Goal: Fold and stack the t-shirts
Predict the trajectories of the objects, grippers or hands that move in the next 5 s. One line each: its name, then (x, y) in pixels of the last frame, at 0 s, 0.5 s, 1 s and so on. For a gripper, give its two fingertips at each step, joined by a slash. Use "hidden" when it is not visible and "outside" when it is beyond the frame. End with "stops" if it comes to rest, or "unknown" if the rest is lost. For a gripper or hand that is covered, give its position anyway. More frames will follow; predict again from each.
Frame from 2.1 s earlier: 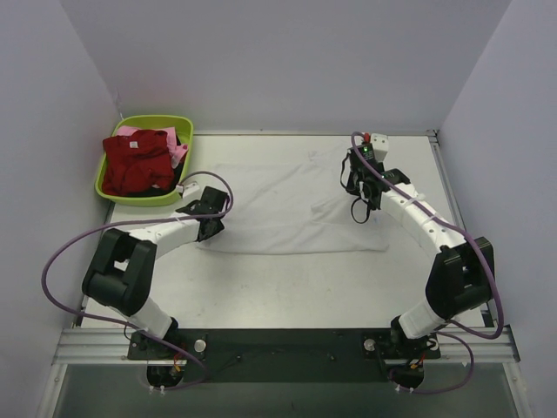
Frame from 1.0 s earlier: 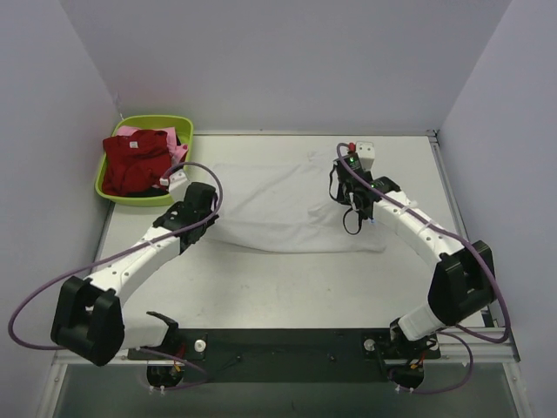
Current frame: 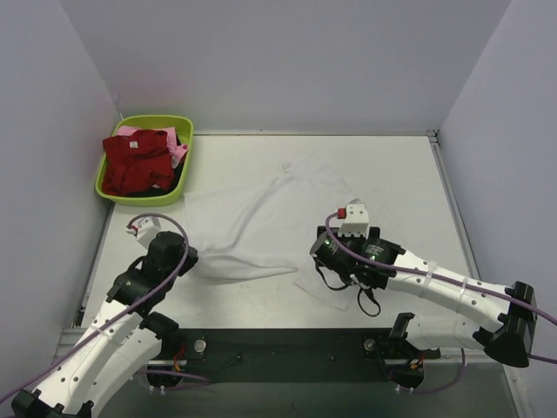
white t-shirt: (284, 233) (284, 233) (284, 233) (288, 221) (290, 205) (292, 199) stops
robot's left gripper: (190, 253)/(195, 250) (193, 232)/(198, 228) (207, 236)/(212, 234) (211, 215)/(215, 213) (217, 187)/(220, 185) (209, 185)/(214, 181) (207, 206)/(211, 203) (206, 209)/(212, 206) (207, 211)/(207, 211) (205, 209)/(205, 209) (204, 244)/(204, 244)
robot's right gripper: (327, 251)/(362, 252) (325, 209)/(355, 214) (316, 204)/(344, 207) (319, 199)/(344, 205) (333, 171)/(356, 181) (319, 177)/(345, 183) (314, 192)/(341, 196) (314, 191)/(341, 196) (313, 192)/(340, 197) (312, 199)/(339, 202) (313, 213)/(341, 214)

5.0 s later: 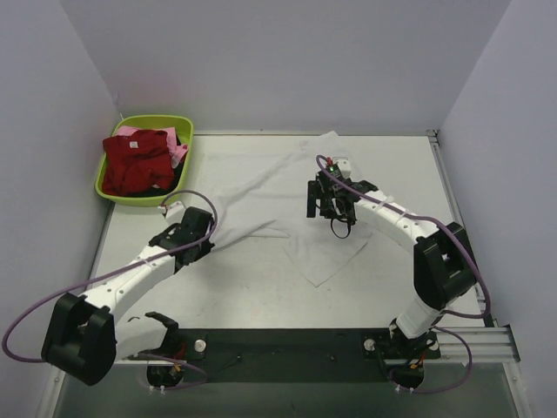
robot's left gripper: (203, 247)/(203, 247) (178, 248)/(195, 233) (186, 250)/(204, 237) (188, 245)/(203, 235) (185, 240)/(201, 230) (182, 240)/(197, 230) (184, 246)/(199, 235) (183, 264)/(199, 254) (182, 273)/(198, 263) (180, 268)/(196, 258) (179, 263)/(194, 253)
robot's right gripper: (313, 214)/(342, 214) (307, 213)/(337, 213) (306, 230)/(334, 228) (309, 246)/(339, 246) (300, 278)/(329, 274) (305, 280)/(323, 277) (317, 280)/(320, 279) stops

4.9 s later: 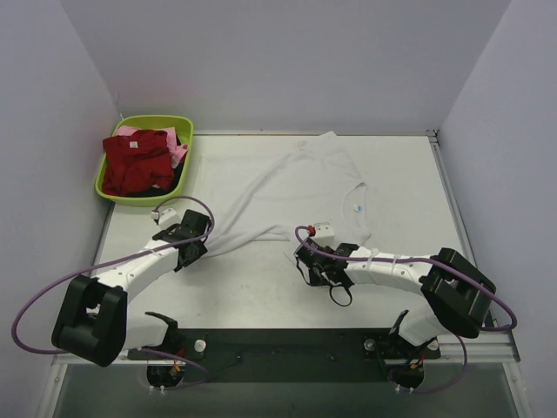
white t-shirt: (290, 201) (290, 201) (289, 200) (287, 192) (296, 171) (293, 137) (295, 142) (300, 166) (296, 201) (294, 218) (295, 225)
robot's left gripper: (179, 262)/(194, 252) (185, 252)/(188, 250) (187, 245)/(187, 245) (167, 161)/(167, 161) (162, 83)/(162, 83) (194, 68)/(194, 68) (184, 50)/(184, 50) (211, 194)/(211, 194) (201, 231)/(201, 231) (198, 245)/(198, 245) (199, 254)/(199, 254)
robot's right gripper: (316, 279)/(318, 279) (315, 279)/(317, 279) (327, 270)/(330, 270) (376, 166)/(380, 166) (426, 81)/(430, 82) (401, 70)/(403, 72) (416, 48)/(418, 49) (363, 222)/(365, 223) (357, 249)/(359, 250) (351, 276)/(353, 276) (342, 308)/(345, 308)

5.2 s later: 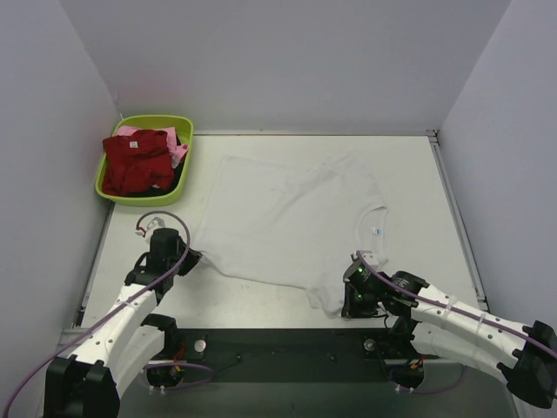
white t-shirt: (296, 227) (296, 228) (296, 229) (296, 229) (296, 222) (295, 196) (292, 191) (289, 187) stops
robot's left gripper: (199, 254)/(199, 254) (194, 248)/(204, 237) (192, 233)/(210, 216) (226, 218)/(246, 204) (230, 204)/(251, 193) (226, 181)/(243, 167) (214, 171)/(232, 153) (185, 222)/(205, 204) (182, 242)/(199, 226) (185, 235)/(200, 220) (190, 225)/(194, 221)
robot's right gripper: (343, 315)/(345, 315) (342, 322)/(361, 321) (326, 266)/(357, 266) (338, 233)/(365, 240) (332, 221)/(356, 228) (331, 189)/(354, 197) (337, 173)/(363, 180) (336, 229)/(364, 235) (336, 238)/(364, 244) stops

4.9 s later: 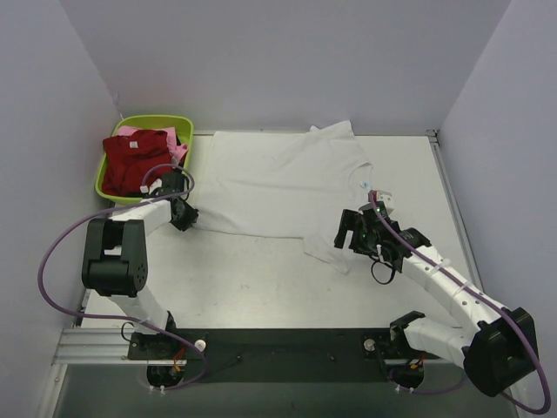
white t-shirt: (289, 186) (289, 189) (288, 192) (288, 197) (289, 207) (291, 209) (289, 207) (289, 202) (289, 200) stops
robot's left gripper: (190, 225)/(194, 221) (192, 228)/(192, 228) (190, 237)/(190, 237) (190, 240)/(190, 240) (193, 247)/(193, 247) (189, 251)/(189, 251) (193, 245)/(193, 245) (194, 227)/(194, 227) (195, 225)/(195, 225) stops
robot's right gripper: (336, 241)/(363, 247) (337, 249)/(364, 256) (339, 263)/(355, 271) (351, 271)/(354, 272) (361, 276)/(363, 277) (370, 266)/(373, 267) (366, 248)/(368, 249) (362, 223)/(365, 224) (356, 207)/(358, 208) (350, 201)/(352, 202) (347, 193)/(349, 195)

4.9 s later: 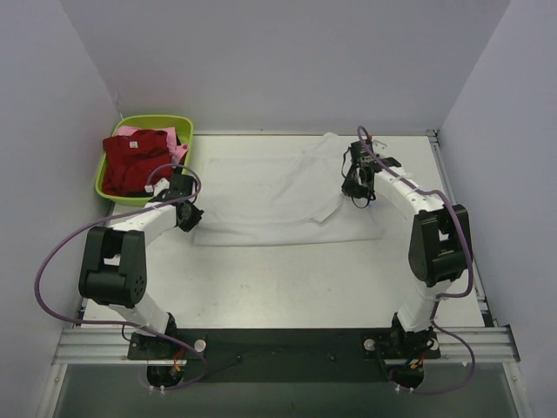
robot's left gripper: (195, 223)/(196, 222) (186, 226)/(204, 207) (202, 218)/(222, 200) (215, 230)/(235, 216) (216, 229)/(237, 215) (213, 229)/(233, 215) (211, 230)/(231, 216) (209, 227)/(230, 213) (213, 214)/(234, 200) (218, 225)/(240, 213) (212, 233)/(238, 225)
robot's right gripper: (347, 194)/(349, 195) (336, 186)/(362, 198) (329, 195)/(359, 205) (318, 209)/(347, 217) (308, 202)/(336, 211) (300, 197)/(327, 207) (294, 182)/(320, 192) (321, 171)/(351, 181) (332, 206)/(362, 215) (327, 217)/(357, 224) (324, 224)/(354, 229)

